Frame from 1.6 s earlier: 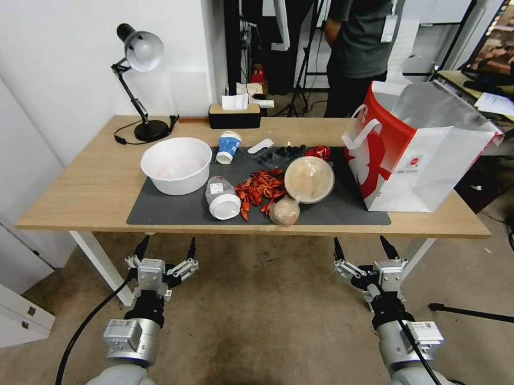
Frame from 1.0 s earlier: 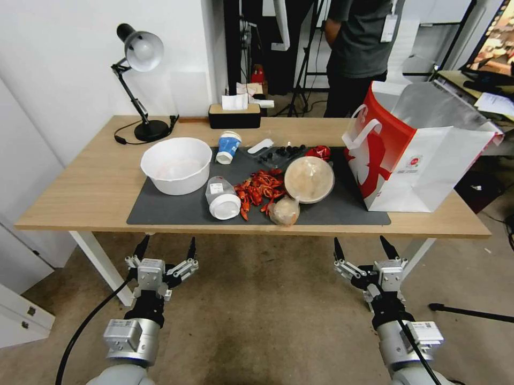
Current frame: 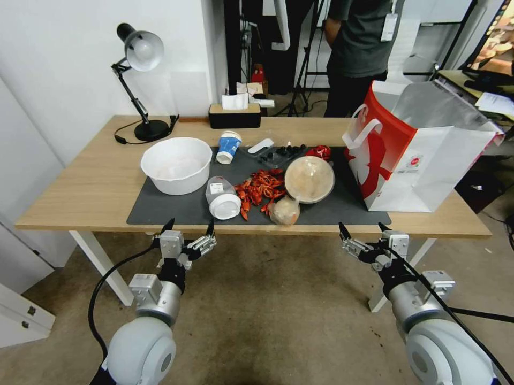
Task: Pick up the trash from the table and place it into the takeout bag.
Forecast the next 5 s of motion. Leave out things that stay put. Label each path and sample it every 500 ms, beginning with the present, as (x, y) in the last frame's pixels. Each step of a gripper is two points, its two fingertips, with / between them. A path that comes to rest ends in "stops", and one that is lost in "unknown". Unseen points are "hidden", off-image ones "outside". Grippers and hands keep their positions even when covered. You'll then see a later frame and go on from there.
bun in clear plastic wrap: (284, 211) (284, 211) (284, 211) (284, 211) (284, 211) (284, 211) (283, 211) (281, 210) (283, 203) (307, 174) (409, 73)
robot's left gripper: (175, 220)/(213, 220) (173, 228)/(211, 228) (170, 228)/(209, 227) (167, 229)/(206, 228) (164, 232)/(203, 230) (164, 234)/(202, 233) (164, 235)/(203, 233) (164, 235)/(202, 233) (163, 236)/(202, 233) stops
robot's right gripper: (379, 222)/(341, 222) (374, 223)/(337, 223) (353, 221)/(322, 215) (334, 202)/(302, 200) (316, 208)/(284, 206) (306, 209)/(274, 206) (299, 211)/(269, 208) (290, 211)/(275, 209) (282, 213)/(280, 213) (297, 170)/(295, 170) (418, 58)/(414, 58)

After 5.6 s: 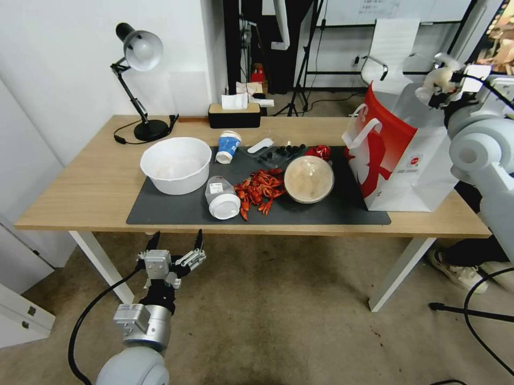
bun in clear plastic wrap: (438, 82) (423, 104) hidden hidden hidden hidden hidden hidden hidden hidden hidden
robot's left gripper: (160, 232)/(200, 230) (161, 229)/(201, 228) (160, 226)/(200, 224) (157, 223)/(197, 221) (153, 225)/(193, 222) (155, 229)/(194, 227) (155, 231)/(194, 230) (155, 230)/(194, 229) (153, 229)/(193, 228) (149, 229)/(190, 228) (148, 228)/(188, 226)
robot's right gripper: (452, 81)/(440, 80) (475, 72)/(434, 74) (464, 66)/(414, 65) (391, 105)/(350, 103) (375, 188)/(334, 188) (375, 230)/(332, 228) (374, 231)/(331, 230) (364, 231)/(325, 228) (331, 214)/(310, 196) (313, 209)/(299, 182) (310, 207)/(296, 180)

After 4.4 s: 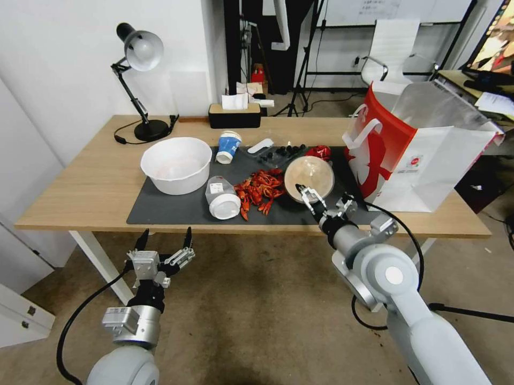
brown paper bowl: (309, 180) (309, 179) (309, 179) (308, 178) (311, 171) (338, 128) (410, 63) (453, 70) (430, 110) hidden hidden
robot's right gripper: (312, 214)/(297, 188) (311, 205)/(297, 178) (309, 206)/(297, 180) (309, 198)/(303, 185) (310, 192)/(310, 192) (333, 164)/(333, 164) (444, 71)/(444, 71) (473, 90)/(470, 90) (471, 98)/(443, 91) (458, 84)/(412, 73) (405, 130)/(363, 127)

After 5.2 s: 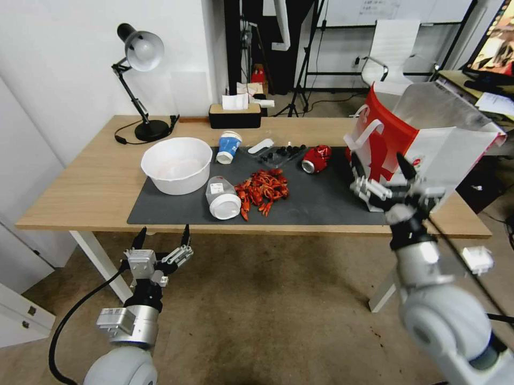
robot's right gripper: (400, 155)/(356, 155) (387, 224)/(342, 224) (375, 245)/(332, 243) (371, 245)/(329, 244) (363, 242)/(321, 241) (334, 195)/(296, 195) (324, 171)/(289, 170) (330, 155)/(297, 150) (325, 147)/(293, 143) (320, 146)/(290, 142) (323, 149)/(293, 145)

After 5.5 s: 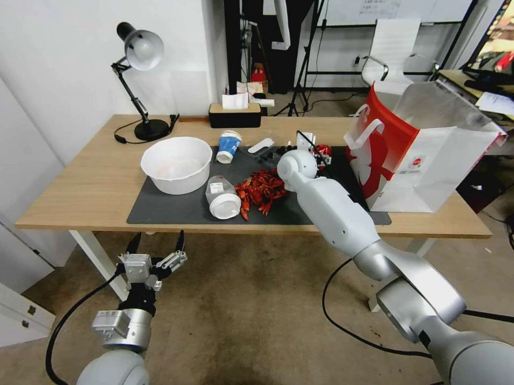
crushed red soda can: (316, 159) (316, 159) (316, 159) (314, 158) (312, 156) hidden (313, 135) (344, 97) (395, 35) (428, 19) (439, 29)
robot's right gripper: (326, 157)/(298, 152) (327, 158)/(299, 153) (329, 161)/(301, 155) (323, 163)/(302, 159) (316, 163)/(306, 160) (327, 156)/(317, 153) (326, 145)/(315, 143) (319, 127)/(306, 125) (379, 46)/(363, 43) (444, 30)/(427, 26) (451, 46)/(434, 41)

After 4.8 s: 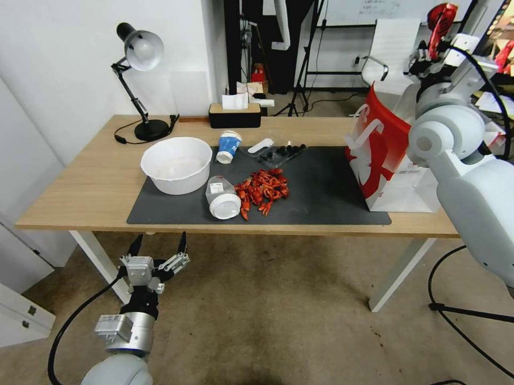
robot's left gripper: (143, 234)/(184, 232) (143, 234)/(184, 233) (142, 233)/(184, 232) (142, 232)/(184, 231) (139, 232)/(181, 231) (139, 233)/(182, 231) (143, 235)/(185, 234) (144, 234)/(185, 233) (142, 232)/(184, 231) (136, 197)/(174, 192) (176, 198)/(199, 179)
robot's right gripper: (446, 42)/(429, 38) (466, 52)/(441, 46) (472, 60)/(425, 48) (421, 68)/(377, 60) (383, 134)/(342, 134) (365, 206)/(327, 207) (362, 226)/(325, 224) (360, 232)/(322, 229) (359, 234)/(322, 231) (356, 238)/(318, 236) (354, 236)/(317, 235)

